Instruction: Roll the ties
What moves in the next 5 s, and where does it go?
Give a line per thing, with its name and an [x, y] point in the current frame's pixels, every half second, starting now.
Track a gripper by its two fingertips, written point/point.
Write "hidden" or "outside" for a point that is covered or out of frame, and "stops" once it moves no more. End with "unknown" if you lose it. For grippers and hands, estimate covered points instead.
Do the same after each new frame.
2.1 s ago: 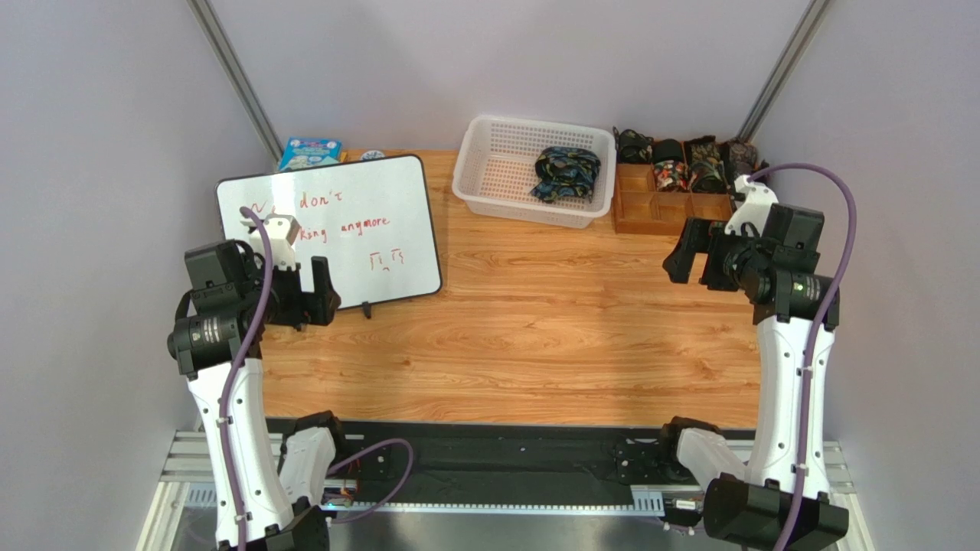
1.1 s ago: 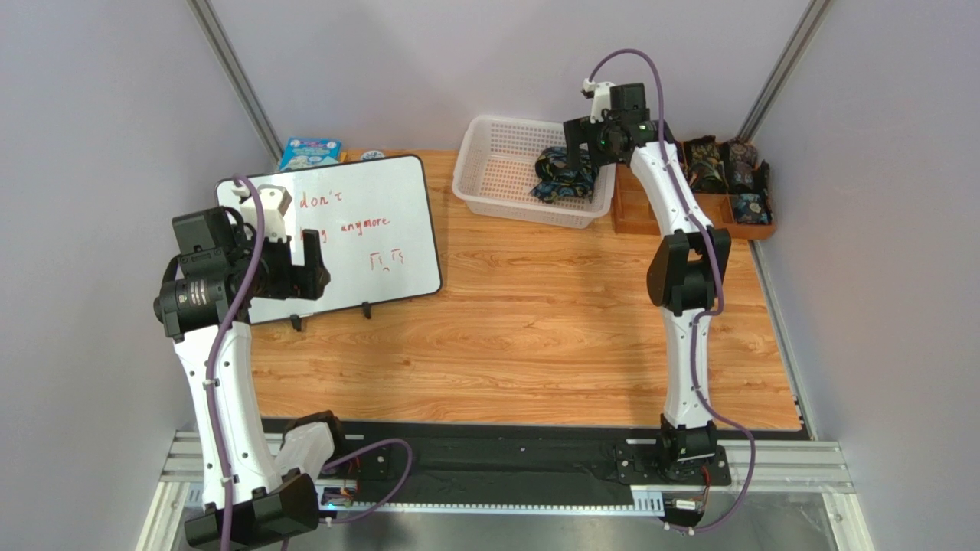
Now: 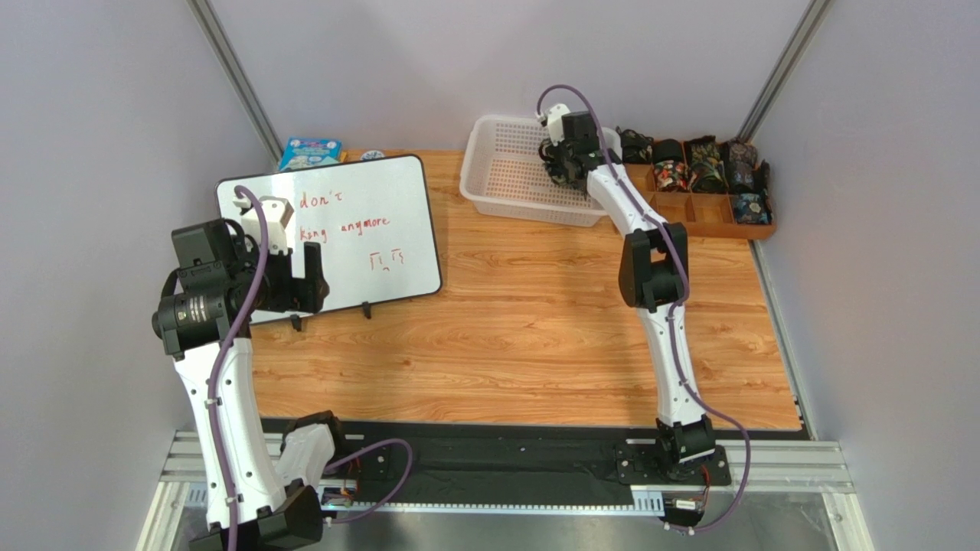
dark blue floral tie: [563, 164] [623, 137] [642, 211] [568, 312] [568, 312] [568, 312] [568, 312] [568, 312] [568, 312] [622, 317] [694, 312]
left gripper: [326, 288]/[312, 243] [347, 282]/[318, 249] [367, 281]/[325, 251] [381, 294]/[346, 259] [403, 301]/[378, 262] [403, 289]/[381, 259] [388, 290]/[357, 268] [384, 285]/[348, 262] [386, 276]/[352, 249] stops
right gripper: [551, 173]/[565, 181] [628, 103]/[635, 114] [657, 180]/[674, 187] [595, 299]/[631, 293] [666, 303]/[697, 302] [662, 276]/[675, 275] [614, 233]/[639, 231] [623, 278]/[653, 275] [663, 308]/[688, 313] [738, 274]/[748, 279] [768, 212]/[777, 225]

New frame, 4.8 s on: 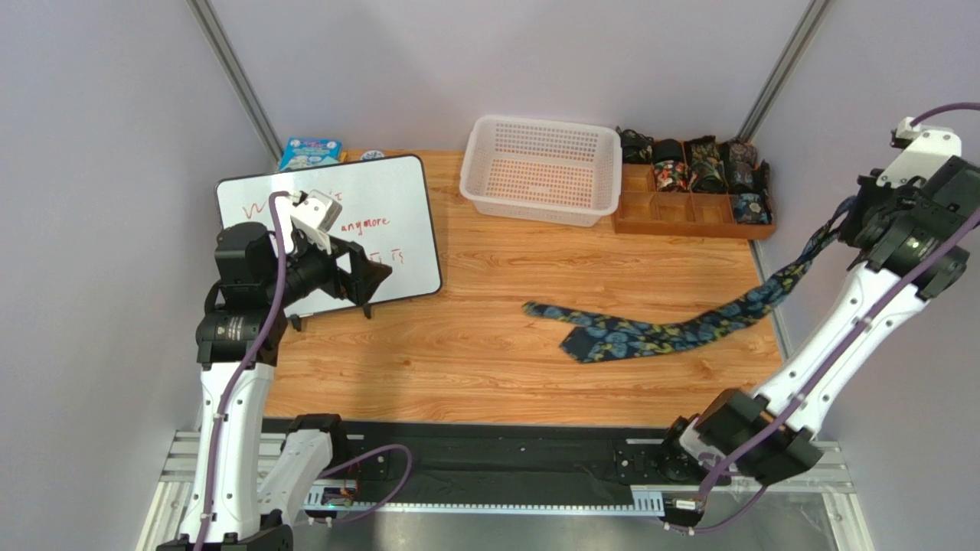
dark blue floral tie: [692, 326] [697, 279] [587, 288] [585, 288] [595, 287] [607, 284] [611, 283] [610, 286] [600, 316] stops
white plastic basket: [541, 170] [541, 170] [541, 170] [541, 170] [541, 170] [541, 170] [541, 169] [542, 168] [554, 180] [518, 203] [516, 190]
left gripper: [390, 271]/[357, 245] [381, 277]/[346, 259] [395, 288]/[370, 263] [431, 309]/[458, 286] [460, 322]/[493, 306] [465, 330]/[496, 322] [451, 339]/[479, 333] [437, 342]/[465, 335] [426, 338]/[458, 334] [439, 317]/[486, 305] [496, 271]/[536, 248]
right gripper: [838, 223]/[845, 234] [610, 187]/[622, 202] [614, 251]/[634, 244] [624, 290]/[641, 288] [644, 302]/[664, 301] [664, 291]/[686, 289] [667, 264]/[682, 263] [639, 256]/[652, 260] [639, 292]/[661, 303] [647, 259]/[675, 246] [685, 275]/[712, 266]

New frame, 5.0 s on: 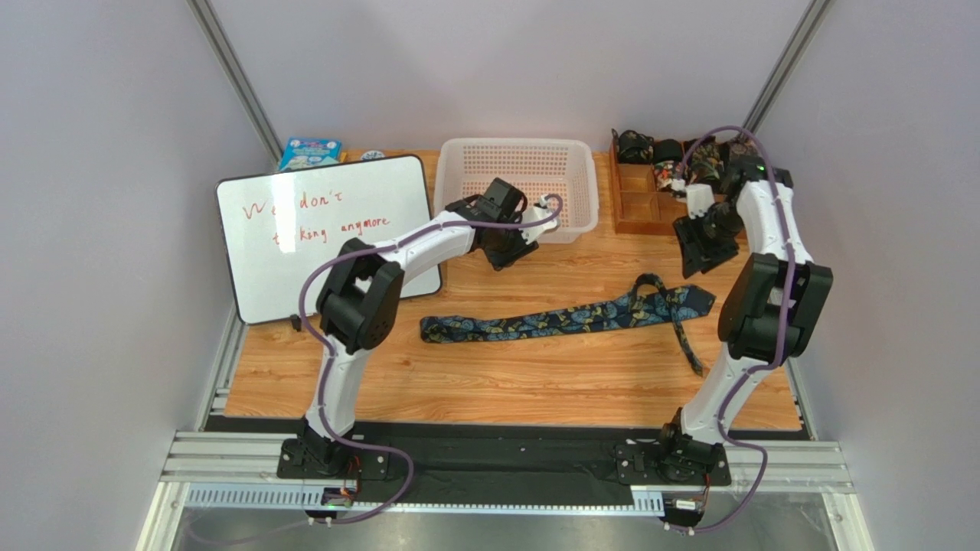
left gripper: [498, 269]/[537, 246] [459, 305]/[503, 284] [442, 326]/[486, 317] [432, 335]/[469, 330] [412, 340]/[449, 333] [408, 340]/[454, 327] [415, 340]/[458, 333] [418, 339]/[455, 335] [403, 345]/[441, 339] [398, 356]/[435, 350] [395, 354]/[433, 349]
right gripper: [686, 275]/[714, 266] [688, 293]/[707, 293] [691, 308]/[705, 315] [695, 314]/[710, 319] [698, 311]/[716, 314] [703, 302]/[730, 297] [687, 318]/[705, 322] [693, 300]/[707, 307] [684, 306]/[699, 311] [683, 285]/[702, 284] [686, 300]/[709, 295]

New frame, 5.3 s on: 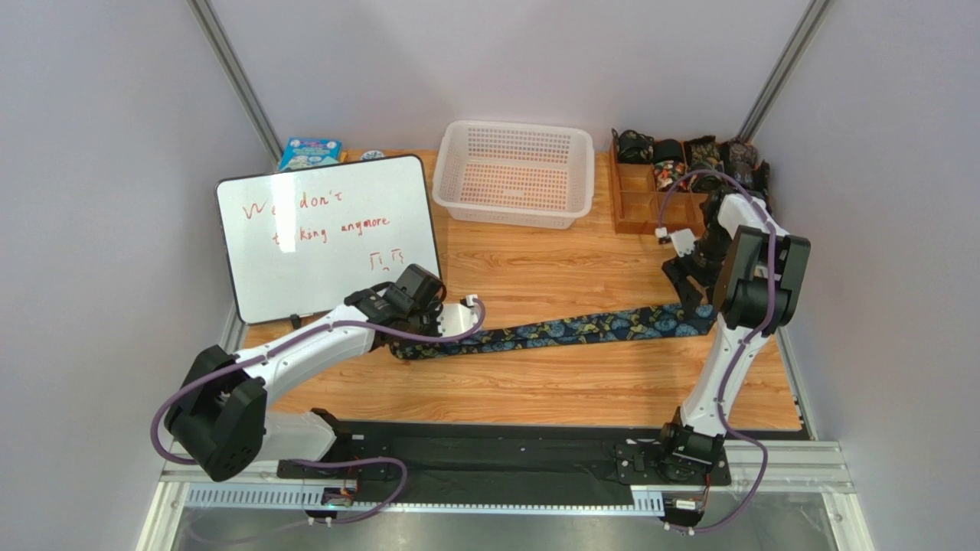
left gripper: [394, 352]/[432, 347] [396, 352]/[434, 345] [390, 356]/[425, 349] [386, 359]/[426, 352] [406, 354]/[452, 348] [430, 341]/[468, 337] [431, 337]/[467, 332] [422, 348]/[465, 344] [416, 343]/[458, 338] [405, 343]/[442, 335] [401, 345]/[438, 333]
right gripper: [688, 309]/[712, 303] [692, 323]/[710, 321] [697, 335]/[711, 335] [701, 340]/[715, 340] [703, 339]/[717, 339] [715, 335]/[728, 334] [724, 333]/[737, 331] [727, 332]/[740, 331] [710, 310]/[728, 307] [684, 306]/[704, 302] [677, 308]/[695, 305]

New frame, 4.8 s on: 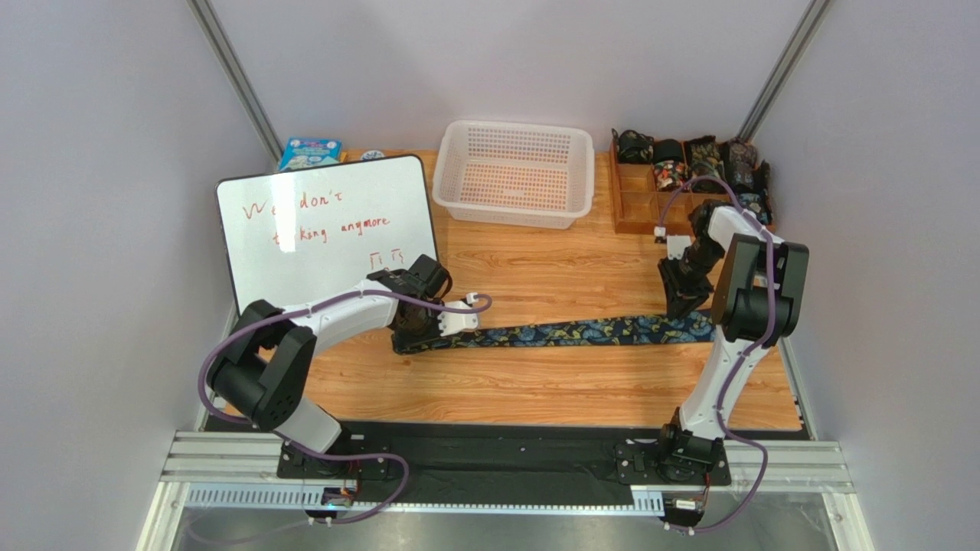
left gripper: [395, 350]/[430, 341] [412, 335]/[451, 320] [401, 343]/[438, 332] [395, 349]/[443, 331] [382, 366]/[430, 350] [386, 359]/[429, 348] [394, 345]/[436, 335] [408, 338]/[449, 328] [418, 338]/[457, 328] stops
right gripper: [672, 315]/[689, 312] [684, 296]/[706, 293] [579, 271]/[602, 267] [500, 306]/[522, 300] [460, 336]/[478, 331] [463, 339]/[480, 333] [463, 339]/[481, 334] [471, 328]/[488, 323] [472, 323]/[490, 316] [465, 328]/[485, 323] [466, 333]/[486, 329]

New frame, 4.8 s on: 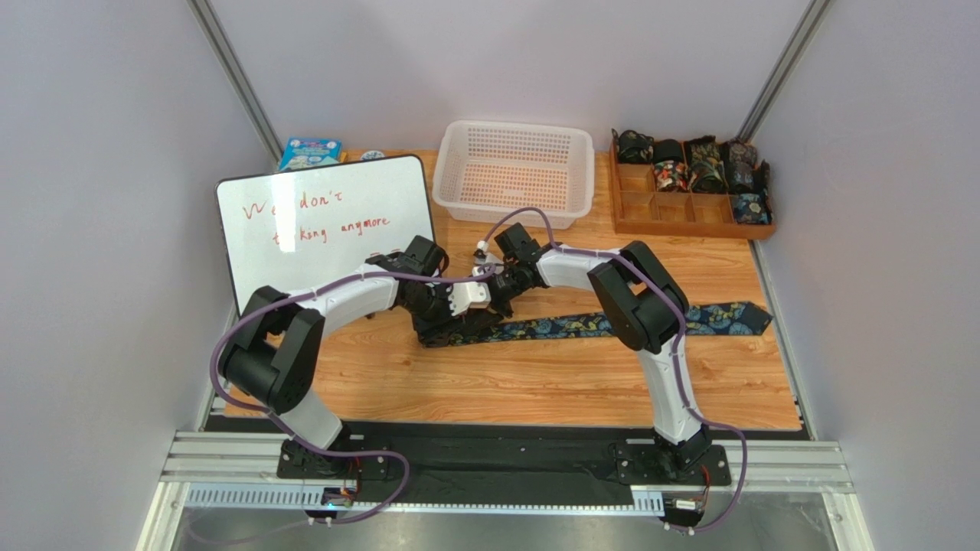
left gripper: [423, 341]/[461, 332] [412, 347]/[450, 338] [418, 336]/[457, 328] [428, 332]/[467, 324] [441, 337]/[480, 328] [446, 341]/[484, 331] [450, 346]/[490, 334] [453, 340]/[492, 331] [452, 334]/[488, 327] stops
right gripper: [465, 334]/[485, 329] [469, 332]/[488, 329] [473, 328]/[491, 323] [481, 324]/[498, 318] [489, 322]/[508, 315] [488, 325]/[507, 319] [489, 323]/[509, 317] [492, 319]/[512, 313] stops

